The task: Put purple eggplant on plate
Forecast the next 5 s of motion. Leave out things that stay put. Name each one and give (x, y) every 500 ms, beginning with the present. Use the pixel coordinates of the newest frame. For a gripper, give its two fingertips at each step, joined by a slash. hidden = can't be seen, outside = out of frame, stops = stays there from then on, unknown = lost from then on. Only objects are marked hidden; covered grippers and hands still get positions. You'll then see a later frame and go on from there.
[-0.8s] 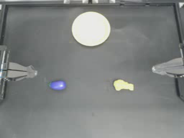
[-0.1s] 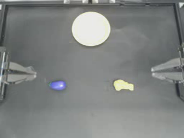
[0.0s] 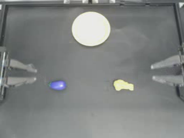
purple eggplant: (58, 85) (58, 85) (58, 85) (58, 85) (58, 85) (58, 84) (63, 80) (73, 57) (82, 33) hidden hidden
left gripper: (37, 71)/(36, 79) (42, 60)/(43, 79) (52, 68)/(51, 86) (57, 71)/(57, 89) (60, 75)/(60, 92) (62, 78)/(61, 91) (66, 75)/(66, 86) (74, 52)/(75, 63) (83, 28)/(84, 38) (85, 25)/(86, 35) (88, 22)/(89, 32)
right gripper: (151, 67)/(153, 78) (150, 61)/(153, 84) (150, 60)/(153, 84) (148, 61)/(150, 84) stops

